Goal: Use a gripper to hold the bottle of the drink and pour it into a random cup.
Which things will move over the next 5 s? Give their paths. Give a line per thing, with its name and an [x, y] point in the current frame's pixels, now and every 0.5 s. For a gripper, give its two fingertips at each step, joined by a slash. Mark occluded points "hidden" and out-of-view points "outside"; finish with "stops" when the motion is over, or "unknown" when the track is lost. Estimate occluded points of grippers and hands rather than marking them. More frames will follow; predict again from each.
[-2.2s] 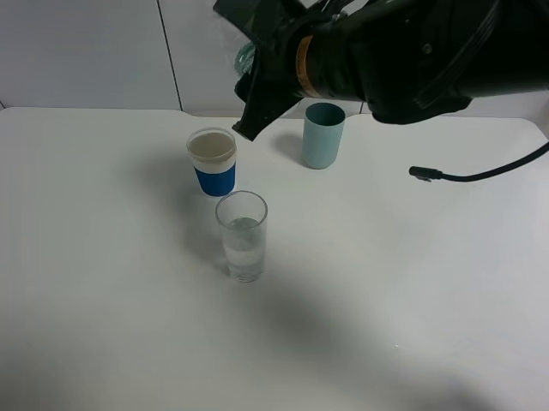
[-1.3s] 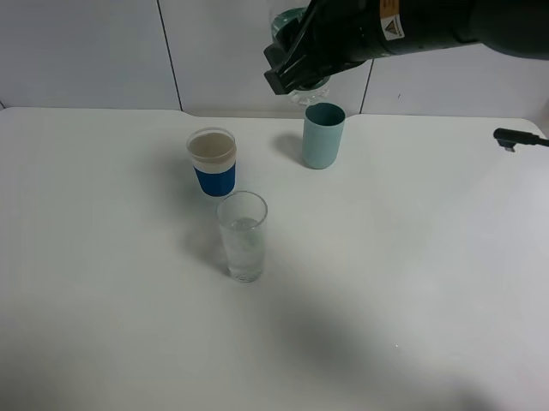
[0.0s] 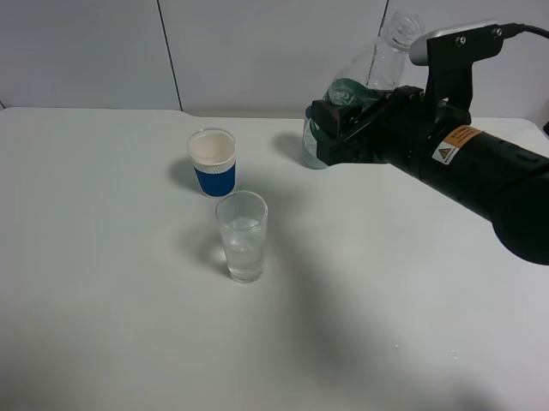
clear plastic bottle with green label: [355, 92] [344, 134] [334, 176] [333, 185] [333, 195] [328, 197] [327, 188] [328, 191] [328, 196] stops
black robot gripper: [313, 107]/[365, 101] [310, 149]/[353, 140] [306, 192]/[342, 180] [308, 202]/[343, 187] [311, 212]/[344, 195] [305, 213]/[340, 196] [301, 202]/[338, 190] [301, 204]/[338, 193] [301, 210]/[340, 196] [298, 214]/[342, 196] [295, 216]/[344, 195]

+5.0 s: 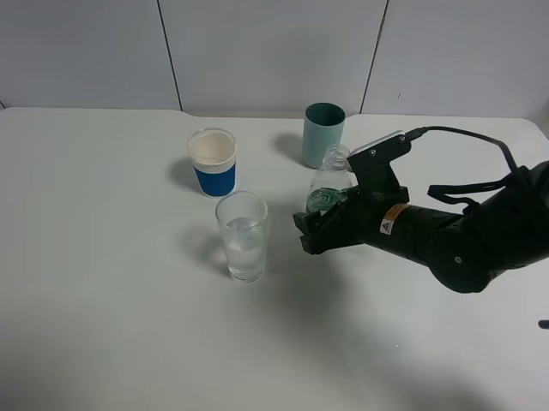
black robot gripper: [294, 217]/[344, 194] [296, 195]/[347, 170] [303, 160]/[359, 133] [323, 112]/[387, 81] [376, 80]/[451, 46] [468, 55]/[532, 19] [519, 47]/[547, 10] outside outside outside outside

